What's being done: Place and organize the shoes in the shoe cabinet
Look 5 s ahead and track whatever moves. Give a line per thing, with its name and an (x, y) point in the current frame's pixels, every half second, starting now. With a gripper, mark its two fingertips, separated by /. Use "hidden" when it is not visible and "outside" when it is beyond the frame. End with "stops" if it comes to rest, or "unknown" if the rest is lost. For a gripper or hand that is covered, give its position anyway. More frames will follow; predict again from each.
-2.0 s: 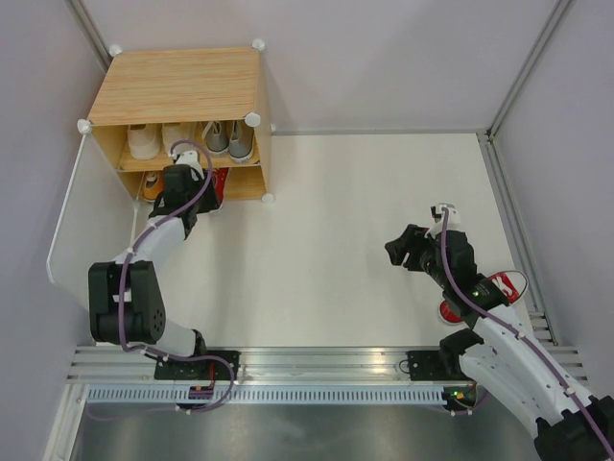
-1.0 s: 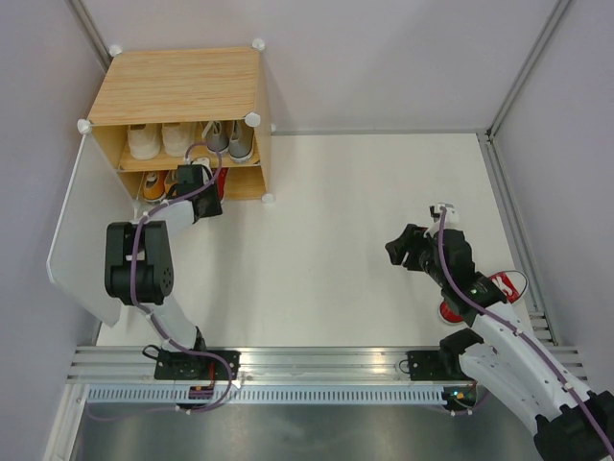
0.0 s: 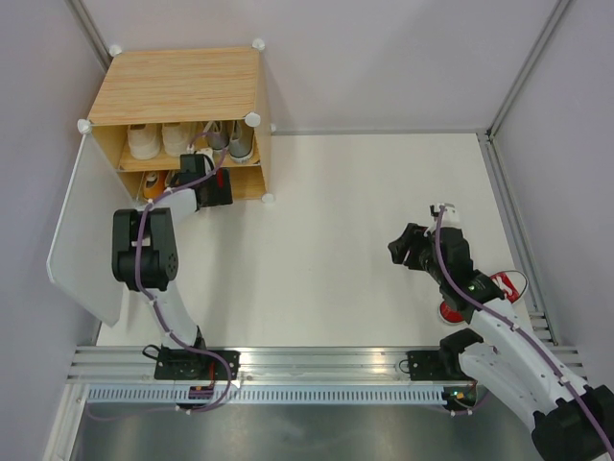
red sneaker: (483, 297) (483, 297) (483, 297) (482, 297) (475, 294) (417, 267) (332, 247) (297, 250) (285, 251) stops
robot's left gripper: (201, 201)/(229, 198) (193, 190)/(225, 186) (225, 198)/(256, 206) (227, 203)/(259, 214) (227, 204)/(258, 216) (225, 204)/(257, 215) (220, 202)/(253, 213) (216, 202)/(250, 211) (220, 212)/(252, 213) (267, 251)/(297, 251) (275, 257)/(304, 253)
robot's right gripper: (390, 245)/(409, 247) (414, 246)/(437, 255) (457, 251)/(478, 270) (455, 280)/(472, 300) (452, 291)/(452, 291) (397, 266)/(397, 266) (284, 254)/(284, 254) (266, 246)/(285, 248) (329, 223)/(346, 229) (377, 238)/(395, 245) (384, 245)/(401, 252)

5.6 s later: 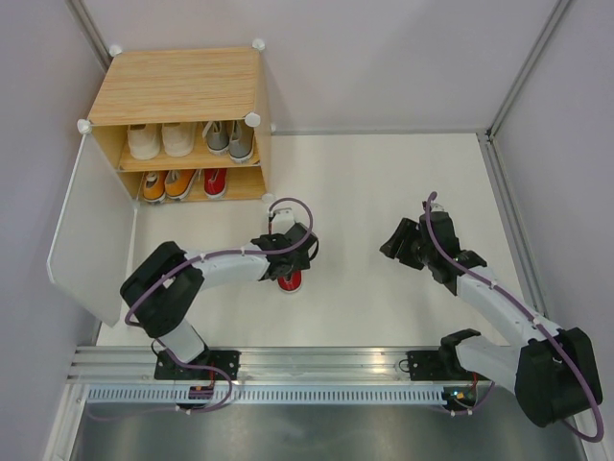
red sneaker: (285, 251) (285, 251) (285, 251) (286, 251) (273, 251) (229, 240) (232, 220) (239, 204) (242, 191) stops
robot's left gripper: (277, 262)/(301, 259) (279, 263)/(300, 260) (279, 262)/(304, 260) (280, 262)/(301, 261) (266, 266)/(287, 266) (224, 249)/(246, 245) (225, 233)/(246, 231) (228, 212)/(249, 211) (232, 195)/(252, 195) (228, 184)/(256, 182) (224, 185)/(253, 183)

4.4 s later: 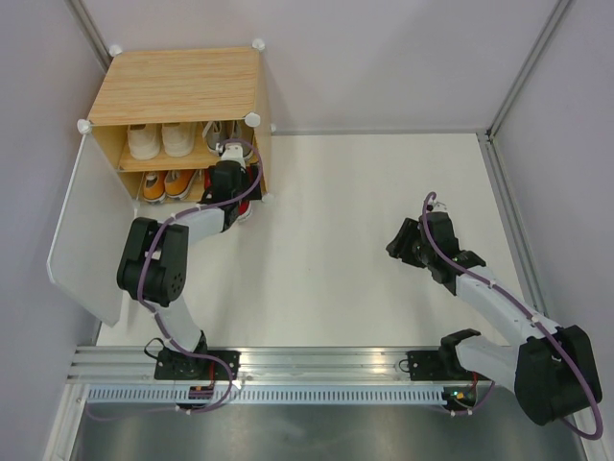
robot's left gripper: (229, 186)/(256, 185) (226, 186)/(254, 184) (218, 198)/(241, 194) (227, 237)/(238, 234) (238, 215)/(247, 213) (241, 198)/(250, 196) (241, 192)/(250, 190) (233, 191)/(258, 187) (175, 154)/(207, 146) (74, 185)/(115, 166) (41, 205)/(79, 184)

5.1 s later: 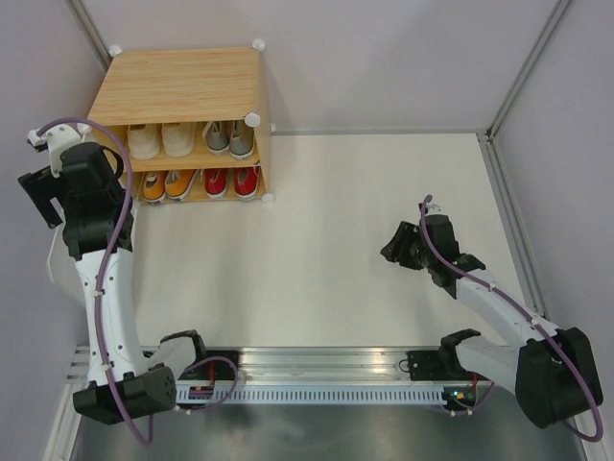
white cabinet door: (93, 232) (97, 233) (132, 220) (177, 188) (183, 175) (183, 168) stops
robot's left gripper: (40, 206)/(78, 185) (51, 212)/(88, 191) (87, 203)/(123, 185) (160, 165)/(188, 159) (187, 182)/(201, 176) (210, 179)/(225, 170) (211, 160)/(230, 150) (207, 170)/(229, 160) (200, 209)/(229, 211) (207, 225)/(236, 227) (203, 224)/(233, 226)
robot's right gripper: (382, 251)/(395, 255) (381, 253)/(393, 256) (382, 253)/(395, 256) (387, 251)/(400, 254) (387, 251)/(400, 254) (384, 253)/(397, 256) (383, 254)/(396, 257) (385, 249)/(398, 252) (387, 229)/(406, 233) (392, 212)/(415, 215) (399, 211)/(424, 215)

